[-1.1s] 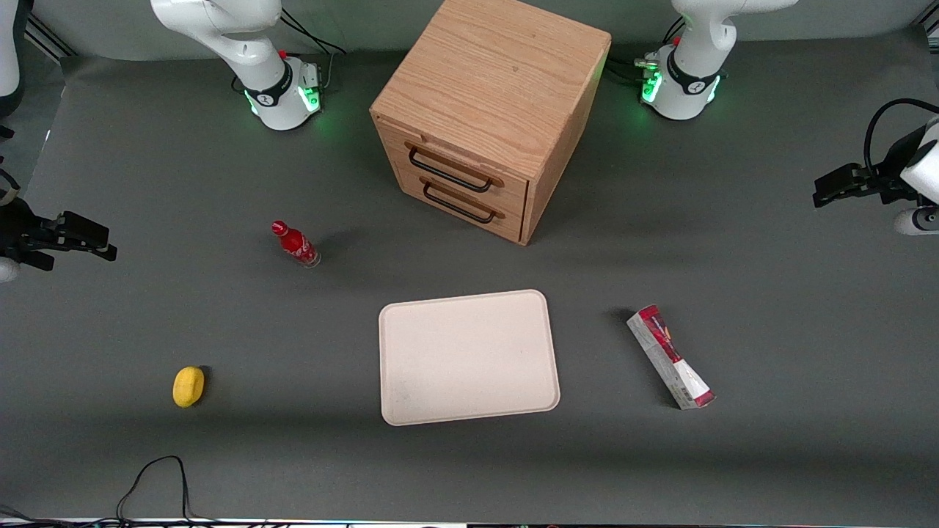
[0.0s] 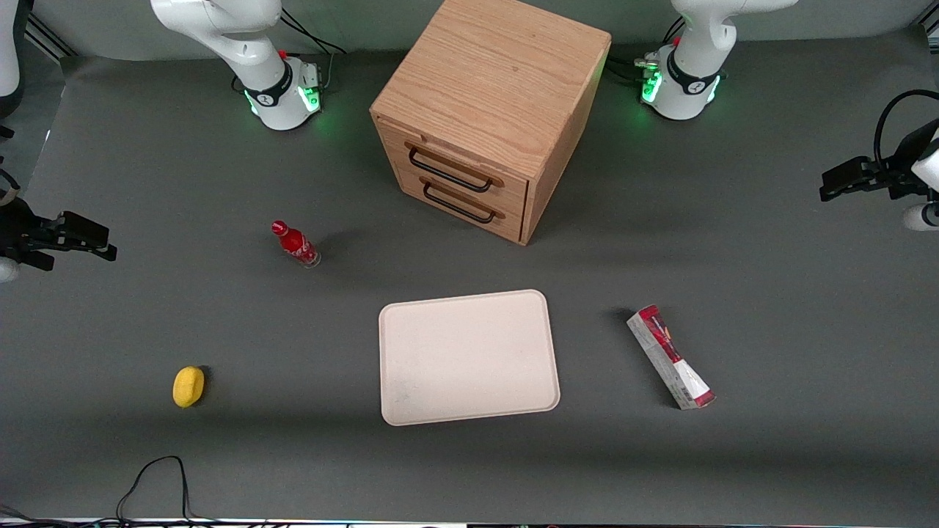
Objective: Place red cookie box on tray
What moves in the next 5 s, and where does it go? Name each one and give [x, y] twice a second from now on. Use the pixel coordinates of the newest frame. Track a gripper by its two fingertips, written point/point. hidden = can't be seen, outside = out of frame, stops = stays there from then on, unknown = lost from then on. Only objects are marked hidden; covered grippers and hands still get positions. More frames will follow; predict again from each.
red and white cookie box: [671, 356] [671, 356] [671, 356] [671, 356] [671, 356] [671, 356] [671, 356] [670, 357] [669, 358] [675, 349] [702, 296]
gripper: [823, 196]/[887, 193] [819, 202]/[883, 200] [735, 246]/[788, 226] [674, 292]/[722, 264] [673, 314]/[715, 287] [683, 344]/[718, 321] [670, 358]/[704, 336] [661, 367]/[693, 345] [659, 366]/[681, 352] [667, 359]/[668, 359] [676, 339]/[677, 339]

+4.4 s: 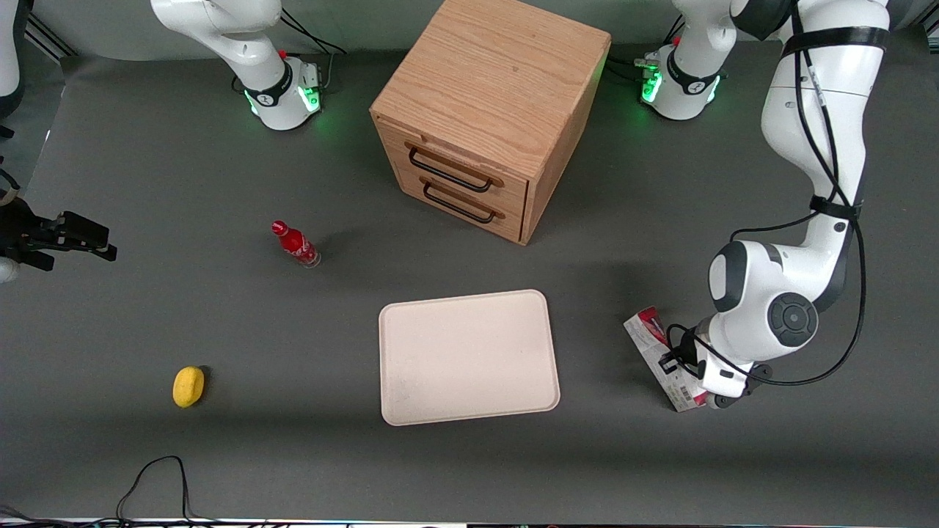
red and white cookie box: [669, 359] [696, 307] [724, 254] [728, 220] [648, 254] [574, 308] [541, 340] [535, 347] stops
gripper: [666, 359]/[668, 358] [670, 349]/[671, 349] [719, 269]/[720, 268] [734, 209]/[736, 208] [649, 242]/[650, 241] [557, 315]/[558, 314] [543, 339]/[545, 339] [534, 347]/[536, 347] [535, 347]/[536, 347] [520, 349]/[550, 345] [524, 350]/[567, 343]

